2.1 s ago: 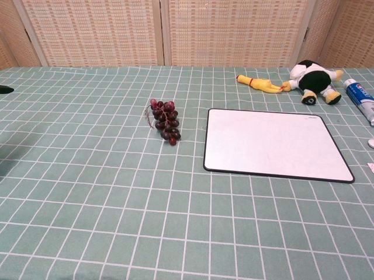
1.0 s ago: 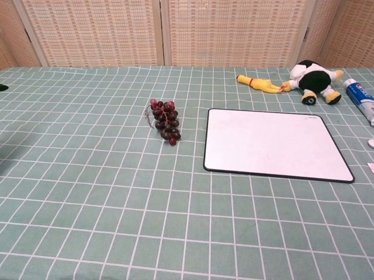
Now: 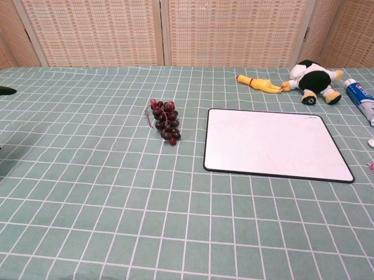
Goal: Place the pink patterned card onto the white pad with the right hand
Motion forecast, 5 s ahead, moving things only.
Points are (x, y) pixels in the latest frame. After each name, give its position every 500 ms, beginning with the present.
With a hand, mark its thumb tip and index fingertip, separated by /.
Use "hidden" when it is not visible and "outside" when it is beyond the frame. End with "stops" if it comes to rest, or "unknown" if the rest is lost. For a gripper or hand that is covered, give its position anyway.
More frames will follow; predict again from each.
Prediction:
pink patterned card: (372, 167) (372, 167) (372, 167) (372, 167) (372, 167) (372, 168) (369, 164) (348, 138) (297, 123) (279, 133) (278, 142)
right robot hand: outside outside outside outside outside outside outside (362, 149)/(351, 128) (313, 133)/(301, 115) (295, 140)/(281, 117) (321, 140)/(304, 110)

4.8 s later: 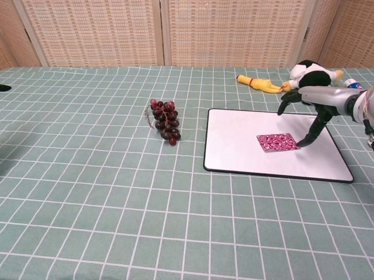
small white round magnet: (373, 143) (373, 143) (373, 143) (373, 143) (373, 143) (373, 143) (373, 143) (368, 141) (333, 131) (296, 131) (288, 136)
right robot hand: (297, 145)/(279, 114) (356, 131)/(341, 106) (373, 146)/(373, 124) (373, 150)/(373, 131) (373, 150)/(372, 133) (373, 150)/(371, 136) (373, 149)/(370, 138) (369, 146)/(364, 136) (334, 136)/(327, 126) (297, 136)/(290, 125) (289, 140)/(282, 130)

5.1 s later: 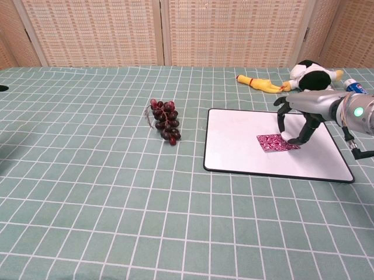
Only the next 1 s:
right robot hand: (289, 141)/(282, 131) (290, 150)/(269, 117) outside

